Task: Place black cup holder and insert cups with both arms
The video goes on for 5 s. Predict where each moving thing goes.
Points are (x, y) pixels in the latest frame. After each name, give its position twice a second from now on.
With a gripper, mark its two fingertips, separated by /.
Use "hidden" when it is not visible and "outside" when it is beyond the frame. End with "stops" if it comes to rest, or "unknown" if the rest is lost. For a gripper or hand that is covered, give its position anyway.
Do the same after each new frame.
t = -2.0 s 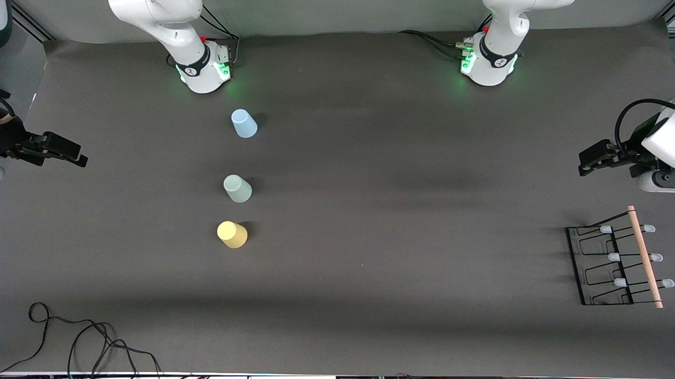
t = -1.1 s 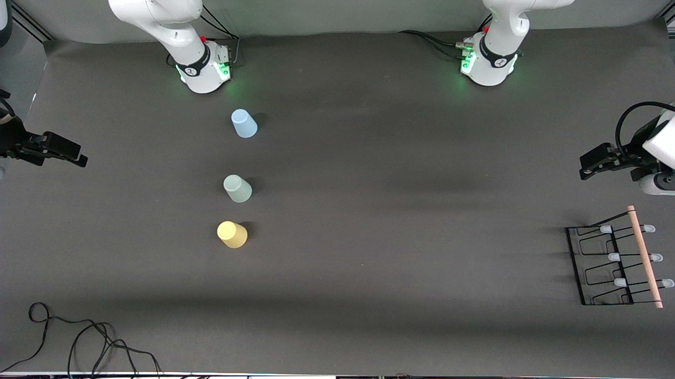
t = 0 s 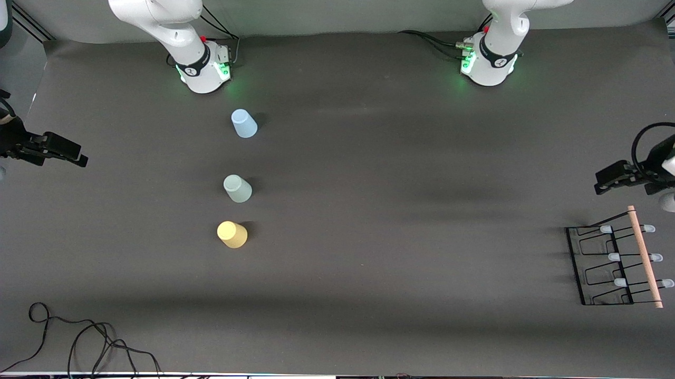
black wire cup holder with wooden handle: (618, 260) (618, 260) (618, 260) (618, 260) (618, 260) (619, 260) (620, 261) (622, 261) (603, 256) (566, 245) (519, 232)
robot's left gripper: (599, 190)/(645, 190) (609, 209)/(654, 211) (619, 218)/(662, 219) (631, 234)/(672, 236) (625, 248)/(660, 252) (631, 254)/(664, 258) (635, 256)/(653, 259) (640, 259)/(647, 259) (640, 259)/(647, 260) (595, 246)/(602, 246) (534, 232)/(541, 232)

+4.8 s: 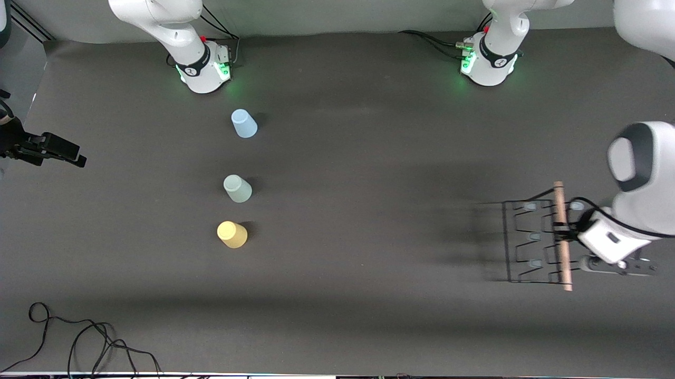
black wire cup holder with wooden handle: (540, 238) (472, 219) (426, 206) (397, 197) (381, 193) (369, 191) stops
robot's left gripper: (556, 237)/(562, 237) (484, 216)/(490, 215) (431, 198)/(437, 197) (394, 188)/(399, 187) (376, 183)/(381, 183) (367, 181)/(373, 181) (367, 182)/(374, 181) (360, 185)/(383, 183) (394, 202)/(428, 196) (484, 206)/(523, 204) (544, 200)/(587, 200)
robot's right gripper: (43, 162)/(83, 163) (43, 162)/(83, 163) (43, 161)/(82, 163) (43, 161)/(82, 163) (43, 161)/(82, 163) (43, 161)/(82, 163) (45, 160)/(84, 161) (46, 159)/(85, 161) (95, 155)/(132, 163) (157, 170)/(189, 179) (200, 179)/(228, 187)

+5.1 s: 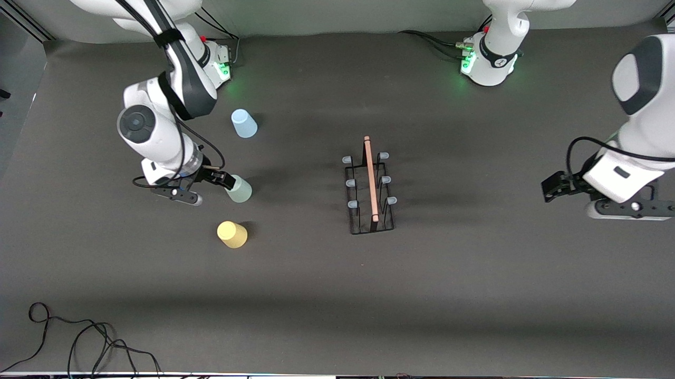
pale green cup: (237, 188) (239, 189) (241, 190) (246, 185) (254, 176) (302, 174) (341, 162) (345, 163) (347, 165) stops
robot's left gripper: (548, 198)/(591, 199) (586, 185)/(632, 186) (591, 180)/(638, 182) (590, 180)/(637, 183) (593, 170)/(641, 174) stops
robot's right gripper: (202, 179)/(229, 187) (222, 185)/(247, 192) (226, 187)/(249, 193) (227, 187)/(244, 192) (234, 173)/(253, 181) (291, 169)/(309, 179) (331, 156)/(349, 166) (333, 156)/(351, 167) (335, 159)/(353, 170) (334, 158)/(356, 171) (304, 168)/(329, 181)

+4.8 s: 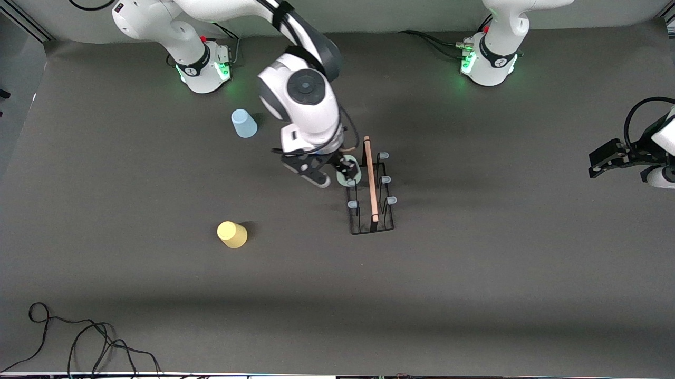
yellow cup: (232, 234) (232, 234) (232, 234) (233, 234) (233, 235) (233, 234) (235, 229) (261, 217) (313, 200) (339, 203) (345, 210)
robot's right gripper: (324, 164)/(347, 177) (253, 195)/(280, 206) (194, 224)/(224, 232) (208, 233)/(235, 239) (213, 232)/(238, 238) (219, 232)/(238, 237) (217, 227)/(236, 232) (251, 211)/(270, 221) (304, 191)/(322, 203) (328, 195)/(345, 208) (334, 203)/(350, 216)

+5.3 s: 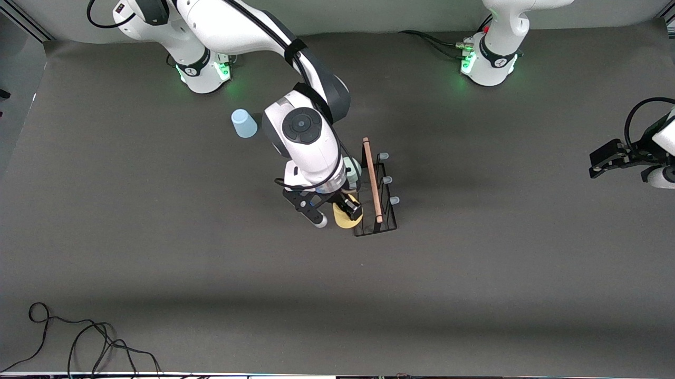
robot's right gripper: (336, 204)/(352, 217) (342, 200)/(358, 214) (343, 203)/(359, 216) (342, 201)/(364, 217) (329, 198)/(354, 216) (245, 182)/(278, 198) (131, 172)/(171, 181) (72, 169)/(113, 174) (70, 170)/(110, 175) (58, 169)/(96, 173) (55, 161)/(93, 164)

